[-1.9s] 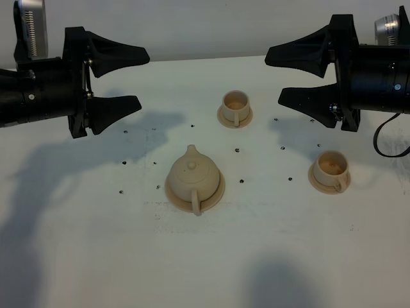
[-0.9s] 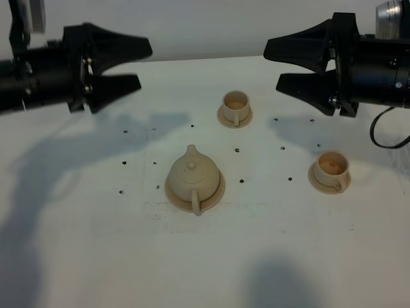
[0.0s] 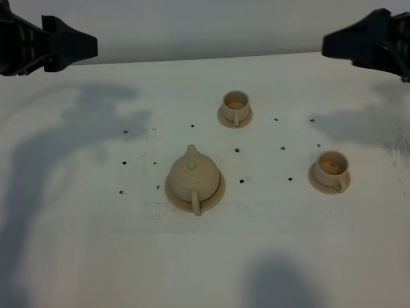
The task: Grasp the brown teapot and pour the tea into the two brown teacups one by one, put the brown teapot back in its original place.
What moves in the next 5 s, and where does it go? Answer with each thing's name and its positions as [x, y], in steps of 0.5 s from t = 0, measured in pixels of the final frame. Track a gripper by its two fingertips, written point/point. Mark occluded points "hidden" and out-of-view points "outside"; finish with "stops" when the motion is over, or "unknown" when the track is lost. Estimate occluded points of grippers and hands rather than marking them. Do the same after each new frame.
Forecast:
left gripper: [97, 45]/[95, 50] [94, 63]/[93, 69] [142, 101]/[157, 117] [151, 118]/[160, 139] [167, 146]/[176, 169] [177, 172]/[187, 196] [196, 183]/[208, 206] [209, 194]/[230, 214] [186, 200]/[218, 215] [157, 201]/[193, 203] [158, 207]/[192, 210]

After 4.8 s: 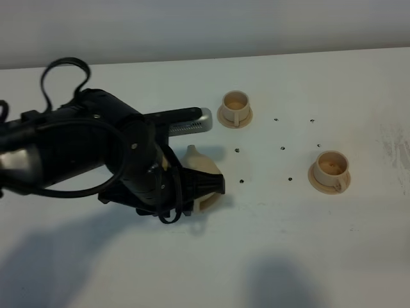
left gripper: [157, 207]/[190, 209] [161, 209]/[195, 211] [166, 211]/[200, 213] [165, 207]/[198, 206] [172, 205]/[204, 203] [172, 210]/[201, 209] [168, 212]/[196, 213] [160, 211]/[188, 212] [162, 205]/[188, 207] [166, 200]/[191, 204] [170, 201]/[190, 206]

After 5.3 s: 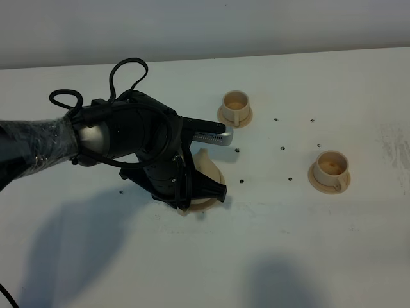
brown teapot: [195, 179] [193, 179] [188, 171] [174, 140] [172, 114] [179, 95] [185, 87] [189, 92] [194, 88] [196, 90] [196, 90]
left gripper: [177, 203]/[186, 206] [173, 202]/[181, 204] [163, 192]/[170, 195] [147, 160]/[154, 164] [146, 132]/[153, 136] [152, 110]/[159, 115] [156, 102]/[163, 106] [159, 104]/[165, 109] [164, 98]/[169, 103] [165, 97]/[169, 102] [165, 95]/[169, 101]

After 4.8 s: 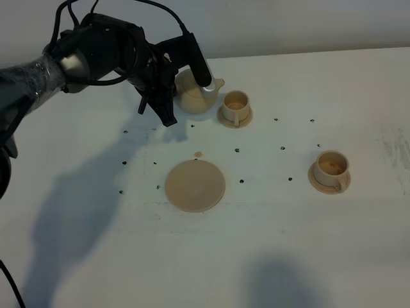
brown teapot: [196, 91] [196, 89] [199, 85] [204, 85] [206, 85] [206, 85] [204, 85] [206, 84] [208, 83] [207, 84] [204, 83]
left gripper: [165, 96]/[169, 102] [166, 94]/[169, 99] [168, 89]/[171, 95] [173, 87]/[176, 93] [176, 86]/[178, 92] [176, 84]/[177, 90] [175, 82]/[176, 89] [176, 79]/[177, 86] [179, 77]/[180, 83] [179, 75]/[179, 81] [178, 72]/[176, 79]

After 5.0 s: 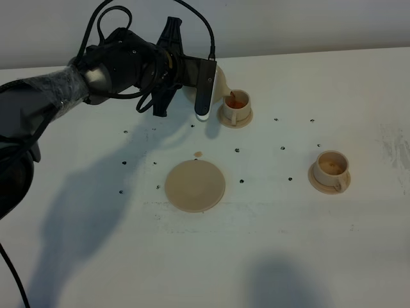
brown teapot: [204, 83] [205, 80] [206, 77] [207, 75] [210, 74] [214, 74] [213, 75] [212, 75] [211, 74] [208, 73] [204, 73]
left gripper: [177, 73]/[176, 79] [178, 70]/[177, 76] [179, 67]/[178, 73] [180, 64]/[178, 70] [183, 63]/[182, 69] [188, 62]/[186, 68] [188, 61]/[186, 68] [187, 61]/[185, 67] [187, 59]/[184, 66] [182, 63]/[181, 69] [175, 69]/[176, 75]

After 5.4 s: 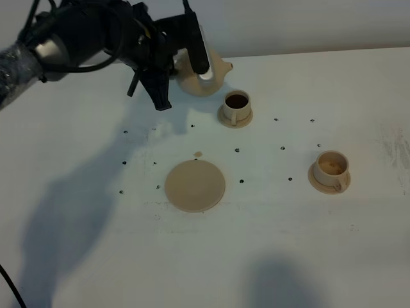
brown teapot: [201, 72] [194, 93] [187, 115] [220, 114] [253, 112] [286, 111] [288, 119] [289, 127] [295, 131] [305, 133] [306, 136]
left gripper: [168, 74]/[172, 80] [165, 99]/[169, 105] [161, 125]/[167, 130] [191, 123]/[196, 128] [222, 120]/[226, 126] [252, 118]/[256, 124] [254, 118]/[257, 125] [256, 119]/[257, 126] [265, 118]/[263, 125] [279, 116]/[276, 123] [283, 116]/[279, 123]

